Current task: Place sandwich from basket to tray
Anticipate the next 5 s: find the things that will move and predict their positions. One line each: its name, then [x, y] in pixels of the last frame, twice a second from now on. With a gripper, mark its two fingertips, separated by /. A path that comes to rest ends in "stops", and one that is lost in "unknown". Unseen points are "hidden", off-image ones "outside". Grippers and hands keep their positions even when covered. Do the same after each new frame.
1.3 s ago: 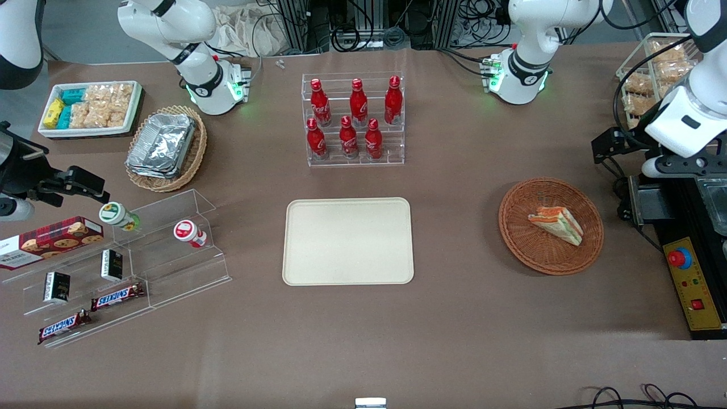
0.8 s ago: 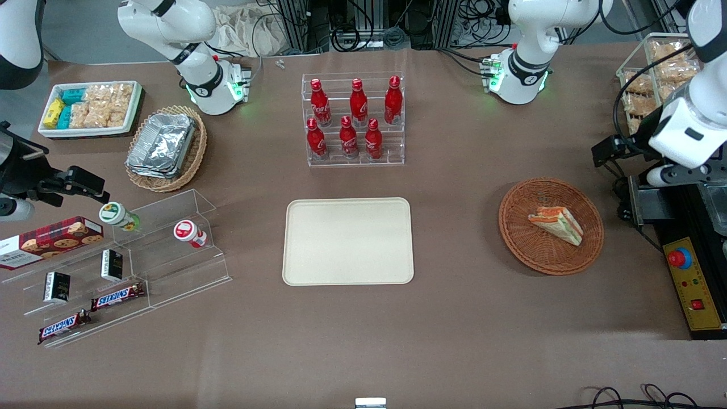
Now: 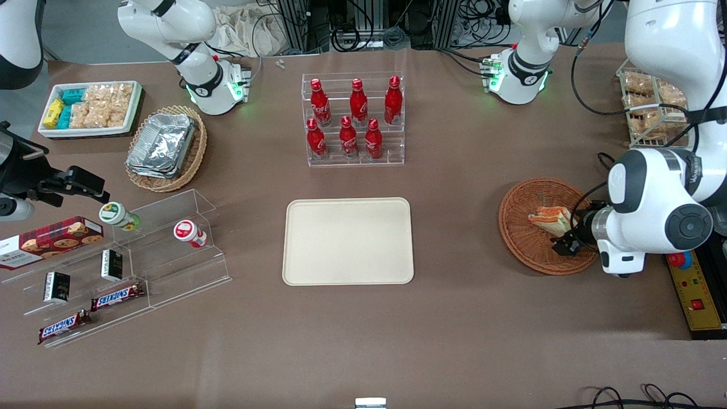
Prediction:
wrapped triangular sandwich: [557, 224] [557, 224] [557, 224] [570, 215] [542, 201] [492, 192] [432, 217] [398, 234] stops
gripper: [557, 241]/[579, 215] [563, 238]/[579, 211] [553, 231]/[564, 207] [570, 221]/[575, 212] [589, 175]/[596, 172] [479, 183]/[486, 182] [397, 207]/[403, 206] [392, 225]/[398, 225] [387, 232]/[408, 230] [395, 232]/[428, 225] [457, 216]/[496, 207]

